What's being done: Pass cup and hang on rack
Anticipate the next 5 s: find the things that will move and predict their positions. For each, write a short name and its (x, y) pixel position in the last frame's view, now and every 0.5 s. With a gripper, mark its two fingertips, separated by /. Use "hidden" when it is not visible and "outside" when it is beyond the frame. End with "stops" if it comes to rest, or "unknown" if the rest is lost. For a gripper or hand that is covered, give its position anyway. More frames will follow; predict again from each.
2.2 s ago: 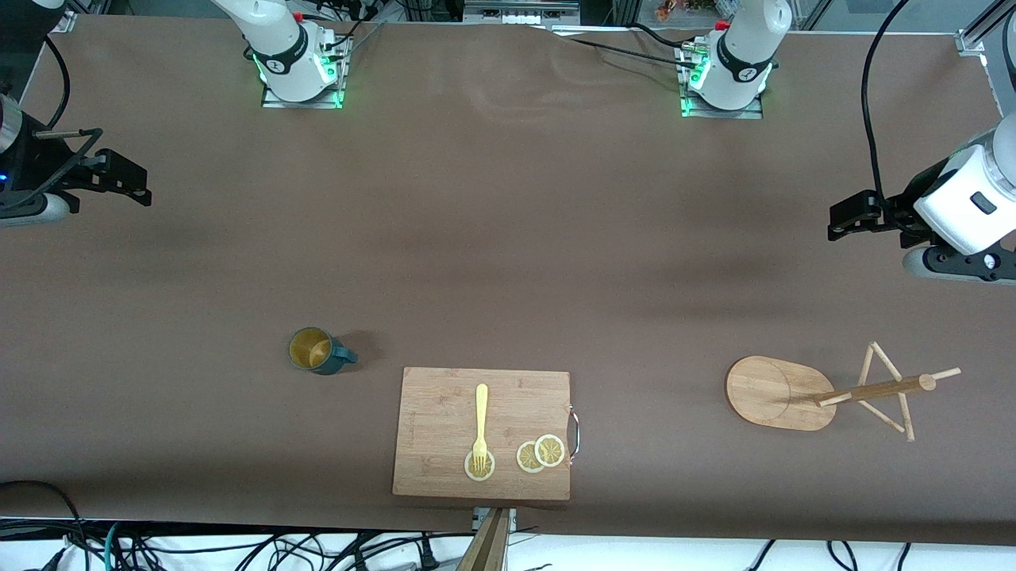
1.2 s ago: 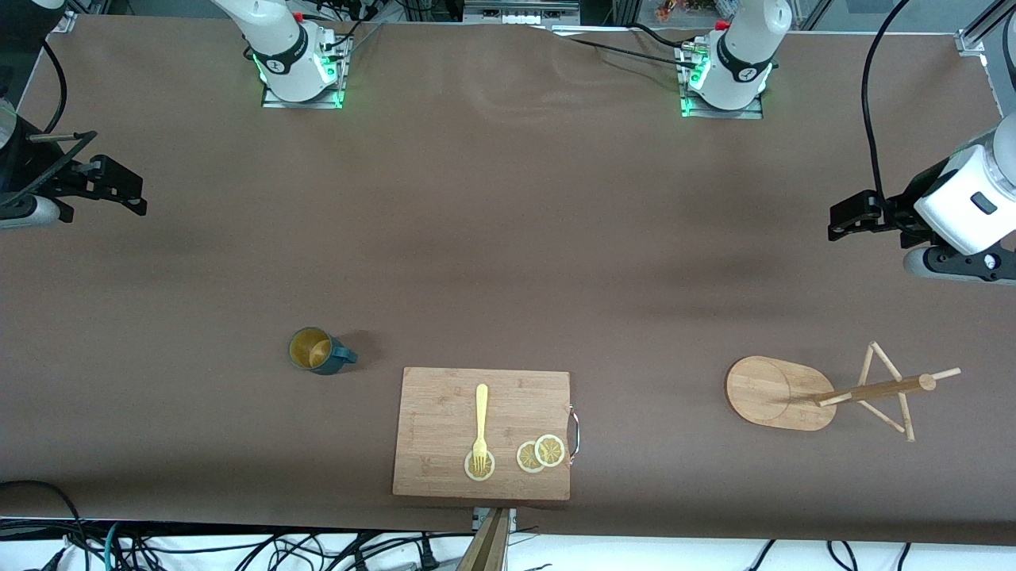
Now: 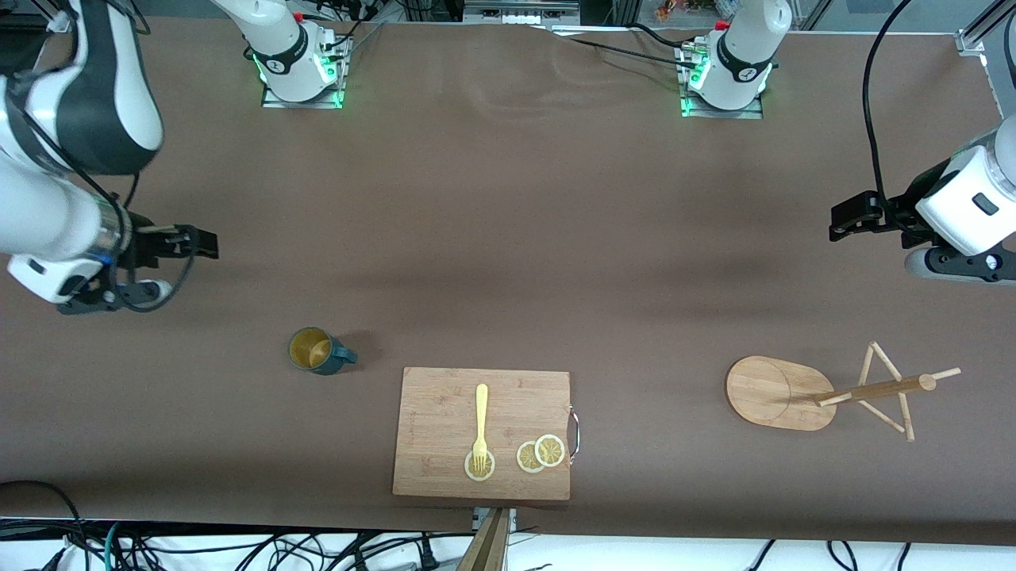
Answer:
teal mug with yellow interior: (319, 351) (319, 351) (322, 350) (324, 348) (327, 347) (368, 339) (491, 294) (581, 247) (589, 243) stops
robot's left gripper: (833, 234)/(899, 240) (838, 235)/(904, 241) (835, 236)/(900, 242) (834, 236)/(900, 242) (835, 236)/(901, 242) (834, 236)/(900, 242) (834, 236)/(900, 242) (834, 236)/(900, 243) (821, 237)/(885, 244) (790, 226)/(850, 243) (775, 206)/(814, 250)
robot's right gripper: (159, 262)/(214, 253) (231, 299)/(279, 291) (265, 335)/(309, 329) (273, 348)/(313, 344) (297, 345)/(303, 344) (336, 342)/(338, 342) (465, 290)/(467, 290) (556, 238)/(558, 238) (567, 231)/(570, 231) (551, 236)/(573, 236) (446, 263)/(494, 268)

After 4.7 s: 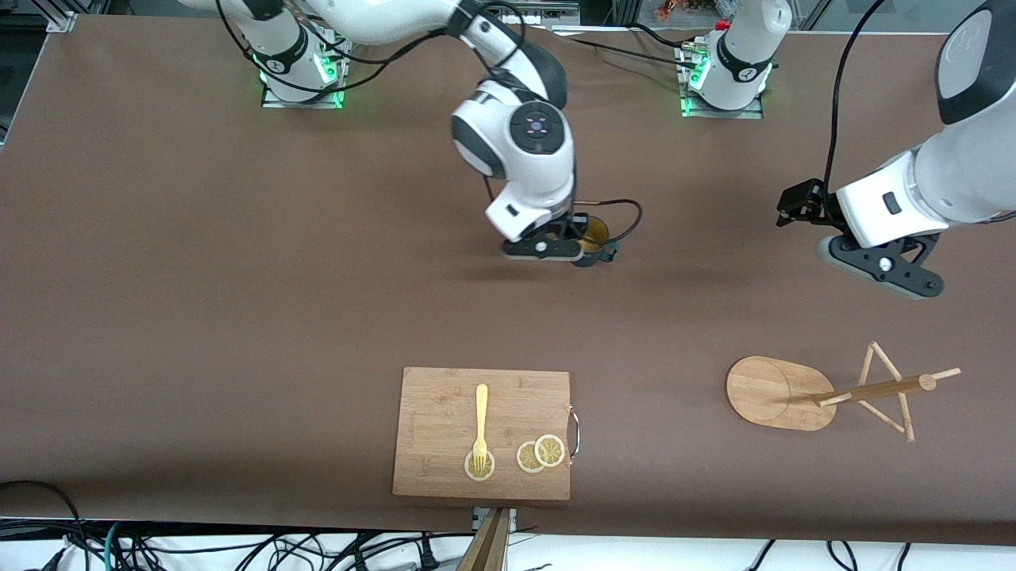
robot's left gripper: (782, 219)/(839, 245) (771, 198)/(802, 246) (734, 201)/(737, 252) (690, 206)/(684, 251) (663, 211)/(659, 251) (644, 223)/(643, 262) (630, 233)/(628, 271) (611, 230)/(610, 268) (603, 231)/(603, 268) (598, 239)/(598, 262) (599, 249)/(599, 257)
robot's right gripper: (532, 242)/(562, 242) (395, 273)/(449, 279) (231, 241)/(290, 241) (125, 199)/(185, 199) (136, 204)/(196, 204) (128, 209)/(189, 209) (128, 215)/(189, 215) (139, 217)/(203, 215) stops

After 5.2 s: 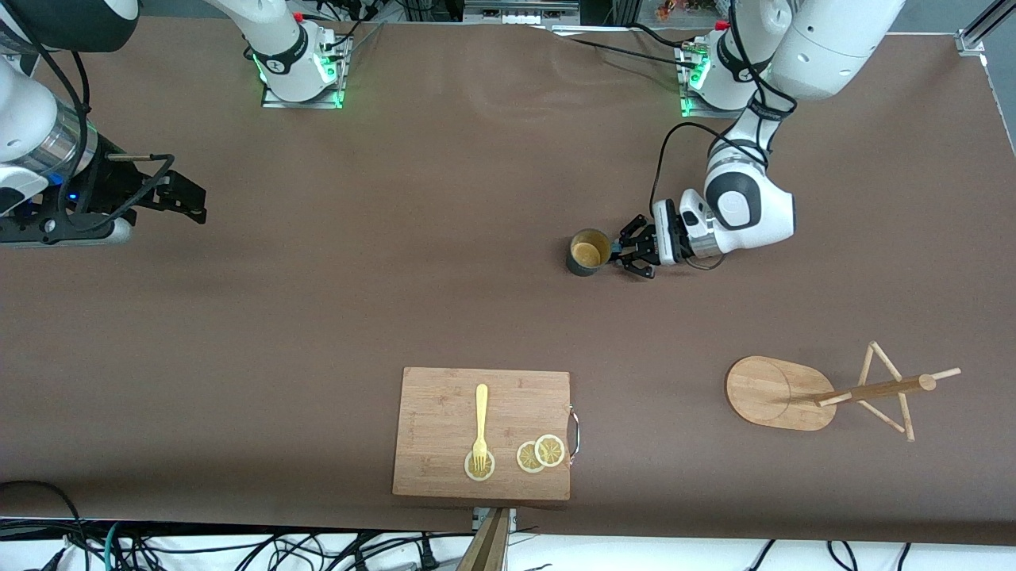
teal mug with yellow interior: (591, 252) (628, 257) (689, 273) (750, 290) (811, 306) (842, 327) (859, 341) (862, 347) stops
robot's left gripper: (604, 252)/(605, 261) (638, 241)/(639, 251) (706, 229)/(704, 236) (782, 241)/(775, 246) (812, 273)/(804, 276) (841, 294)/(831, 297) (861, 316)/(850, 318) (873, 323)/(855, 326) (880, 305)/(833, 312) (873, 243)/(843, 252) (878, 206)/(876, 221)

